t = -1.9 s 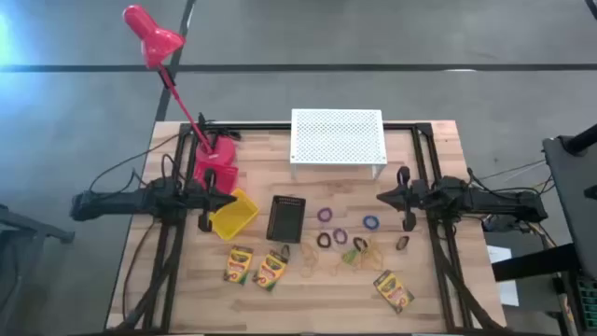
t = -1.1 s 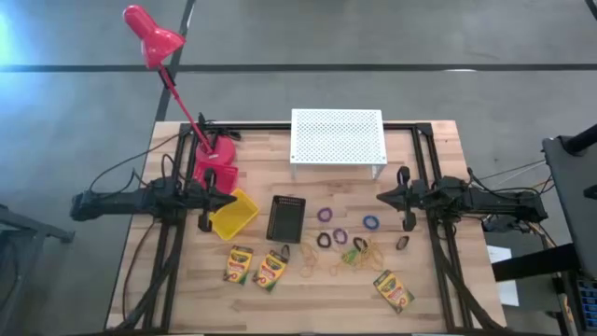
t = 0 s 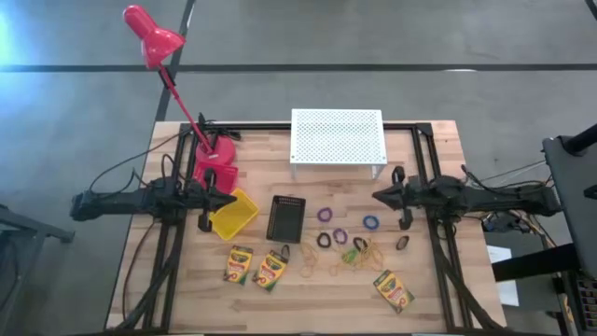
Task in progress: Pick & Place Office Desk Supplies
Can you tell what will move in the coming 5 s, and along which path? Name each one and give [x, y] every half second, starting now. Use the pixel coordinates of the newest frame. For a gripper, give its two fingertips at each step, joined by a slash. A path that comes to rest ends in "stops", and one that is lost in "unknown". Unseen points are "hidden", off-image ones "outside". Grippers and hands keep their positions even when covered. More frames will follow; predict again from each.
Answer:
black plastic basket: [286, 218] [286, 218] [286, 218] [286, 218] [286, 218] [287, 219] [288, 227] [288, 215] [304, 146] [319, 127] [316, 125]
robot's right gripper: [371, 196]/[370, 195] [346, 204]/[346, 197] [305, 209]/[304, 196] [284, 222]/[276, 210] [275, 212]/[266, 202] [278, 218]/[270, 210] [278, 216]/[278, 216] [288, 194]/[288, 194] [307, 120]/[307, 119] [324, 116]/[324, 116] [320, 113]/[320, 111]

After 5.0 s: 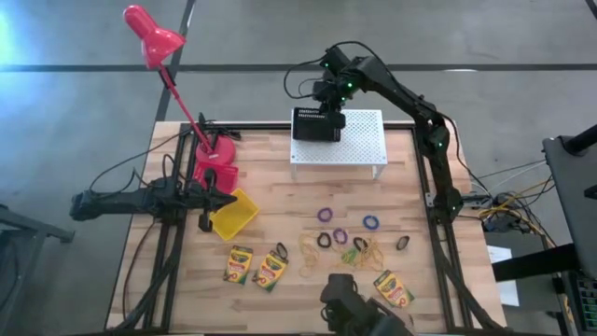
robot's right gripper: [320, 113]/[320, 112] [315, 108]/[316, 101] [309, 133]/[310, 128] [313, 141]/[314, 131] [312, 136]/[312, 135] [307, 127]/[307, 126] [310, 130]/[310, 129] [309, 129]/[309, 127] [309, 126]/[309, 125] [310, 128]/[310, 127] [311, 132]/[311, 128]

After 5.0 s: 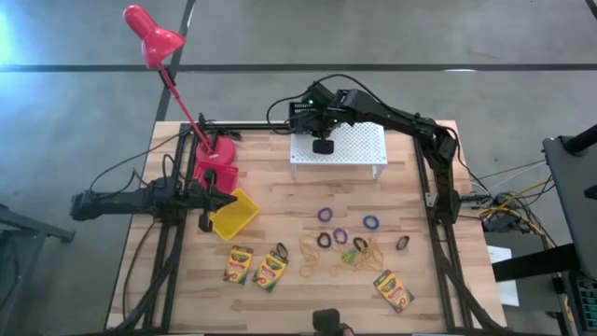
yellow plastic basket: [233, 214] [233, 214] [233, 214] [233, 214] [233, 214] [233, 214] [233, 214] [233, 214] [238, 215] [261, 226] [273, 231]
robot's left gripper: [237, 199]/[237, 200] [237, 199]/[237, 200] [237, 199]/[237, 200] [237, 199]/[237, 200] [238, 199]/[238, 200] [237, 199]/[237, 200] [233, 207]/[233, 208] [210, 206]/[214, 210] [220, 214]/[224, 217] [249, 217]/[249, 218] [265, 218]/[265, 219]
robot's right gripper: [311, 132]/[311, 128] [304, 133]/[304, 121] [272, 205]/[268, 195] [262, 217]/[259, 208] [286, 216]/[285, 210] [298, 220]/[298, 216] [299, 219]/[299, 216] [297, 219]/[297, 215] [296, 219]/[296, 216] [293, 218]/[293, 209] [285, 220]/[284, 209]

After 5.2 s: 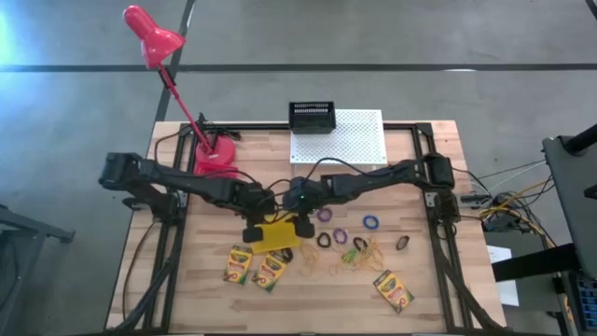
yellow plastic basket: [274, 231] [281, 231] [295, 188] [309, 158] [313, 150] [315, 147] [315, 147] [315, 147] [311, 146] stops
robot's left gripper: [264, 217]/[264, 218] [266, 211]/[266, 217] [264, 192]/[265, 200] [270, 192]/[272, 199] [271, 191]/[272, 198] [271, 191]/[272, 197] [269, 186]/[271, 192] [263, 170]/[266, 175] [270, 166]/[273, 171] [273, 166]/[276, 171] [259, 173]/[262, 178]
robot's right gripper: [285, 221]/[285, 211] [292, 216]/[292, 216] [310, 174]/[310, 173] [329, 137]/[329, 137] [328, 138]/[328, 138] [328, 132]/[328, 126] [333, 159]/[333, 153] [344, 157]/[345, 156] [336, 143]/[337, 141] [335, 139]/[336, 138] [339, 150]/[340, 148]

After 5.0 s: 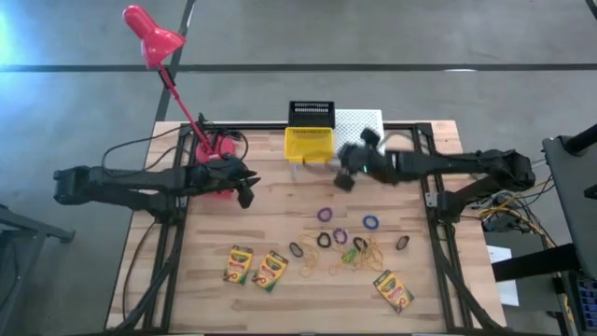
pink plastic basket: [215, 180] [215, 180] [216, 180] [226, 189] [263, 224] [276, 233] [276, 233] [276, 233] [309, 206] [349, 171] [361, 148]
robot's left gripper: [256, 174]/[259, 179] [230, 181]/[235, 185] [232, 179]/[240, 184] [245, 200]/[246, 201] [268, 250]/[268, 251] [281, 252]/[280, 261] [256, 238]/[258, 250] stops
robot's right gripper: [337, 154]/[339, 152] [324, 186]/[324, 184] [324, 201]/[325, 199] [324, 207]/[325, 205] [323, 221]/[323, 219] [311, 241]/[311, 237] [283, 259]/[283, 249] [276, 259]/[275, 255] [296, 254]/[296, 254] [353, 195]/[353, 194] [360, 159]/[360, 158]

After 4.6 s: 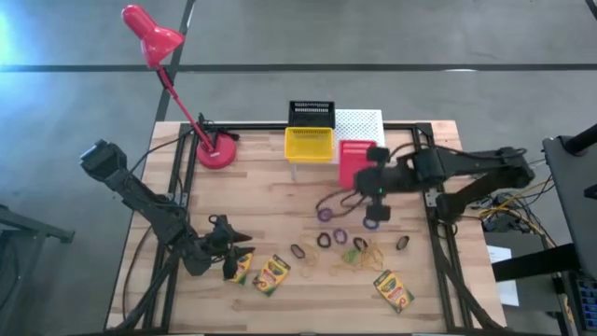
pink plastic basket: [357, 164] [363, 144] [366, 133] stops
blue hair tie: [370, 222] [370, 222] [370, 222] [370, 222] [370, 222] [370, 222] hidden hidden hidden [321, 186] hidden
robot's left gripper: [253, 239]/[255, 249] [253, 239]/[256, 249] [254, 238]/[257, 248] [254, 239]/[257, 248] [254, 238]/[257, 248] [255, 237]/[257, 247] [255, 237]/[258, 247] [255, 235]/[258, 246] [260, 205]/[265, 215] [263, 190]/[268, 199] [266, 197]/[271, 206]
robot's right gripper: [360, 184]/[360, 184] [363, 156]/[363, 155] [366, 158]/[366, 155] [362, 154]/[362, 144] [349, 203]/[350, 195] [356, 252]/[359, 244] [364, 223]/[370, 216] [365, 229]/[369, 224] [354, 231]/[354, 231] [321, 188]/[321, 187] [355, 137]/[356, 136]

